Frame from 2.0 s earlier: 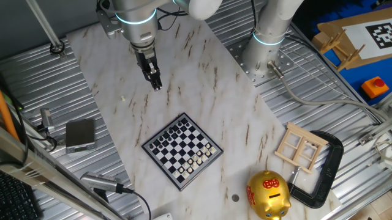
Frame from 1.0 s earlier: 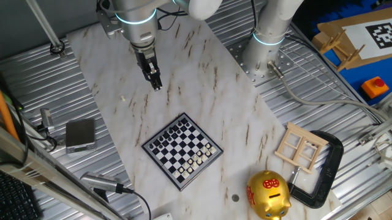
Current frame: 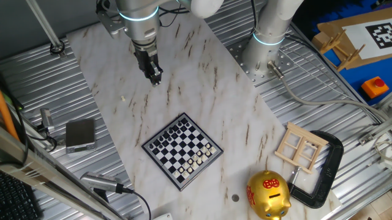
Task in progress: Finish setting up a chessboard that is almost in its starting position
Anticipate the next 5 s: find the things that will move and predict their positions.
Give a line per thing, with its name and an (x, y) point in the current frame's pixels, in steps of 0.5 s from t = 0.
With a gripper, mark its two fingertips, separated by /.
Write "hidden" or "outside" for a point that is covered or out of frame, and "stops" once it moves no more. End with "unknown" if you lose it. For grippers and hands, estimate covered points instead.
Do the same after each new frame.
gripper: (155, 86)/(147, 76) (152, 83)/(150, 81) (151, 82)/(151, 82) (151, 82)/(151, 82) (151, 82)/(151, 82) (151, 82)/(151, 82) (140, 79)/(140, 79) (123, 82)/(123, 82) stops

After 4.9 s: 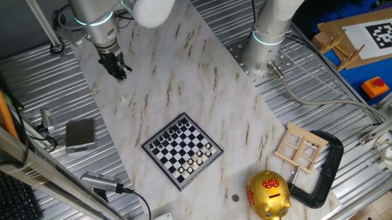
gripper: (121, 82)/(121, 82) (122, 87)/(121, 87) (124, 92)/(118, 89) (126, 97)/(114, 91) (125, 98)/(115, 93) (125, 98)/(118, 94) (128, 99)/(120, 95) (127, 100)/(121, 96) (126, 100)/(122, 98) (125, 99)/(123, 99) (124, 96)/(123, 95)

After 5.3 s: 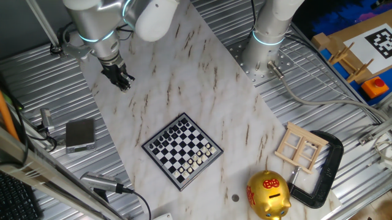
white chess piece: (124, 92) (124, 92) (124, 92) (125, 100) (128, 113) (131, 127) (132, 127) (135, 130) (142, 139) (148, 149) (149, 149)
gripper: (125, 92)/(124, 91) (125, 92)/(123, 91) (125, 92)/(123, 91) (125, 102)/(124, 101) (130, 121)/(129, 120) (132, 126)/(131, 125) (132, 127)/(130, 126) (137, 134)/(135, 133) (146, 147)/(145, 146) stops

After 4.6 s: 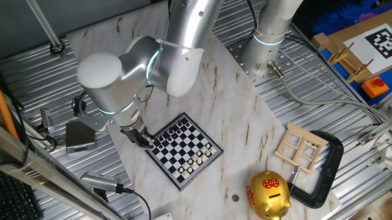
white chess piece: (148, 149) (149, 149) (149, 149) (164, 159) (171, 166) (173, 168) (174, 170) (176, 172) (180, 177) (183, 181) (184, 182)
gripper: (146, 147)/(144, 147) (146, 146)/(144, 146) (147, 147)/(146, 147) (159, 156)/(158, 156) (168, 165)/(167, 164) (169, 165)/(168, 164) (169, 165)/(167, 165) (170, 167)/(169, 166) (177, 175)/(176, 174) (180, 178)/(179, 177) (182, 179)/(181, 178)

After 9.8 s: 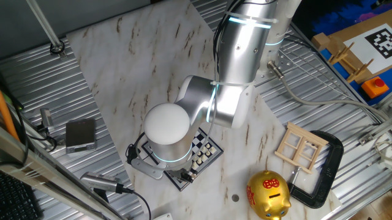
gripper: (182, 178)/(180, 177) (184, 179)/(179, 177) (184, 179)/(179, 176) (184, 178)/(179, 176) (176, 174)/(171, 172) (170, 173)/(170, 173) (170, 172)/(170, 172) (160, 153)/(160, 153) (157, 146)/(157, 146) (153, 144)/(153, 144) (139, 130)/(139, 130)

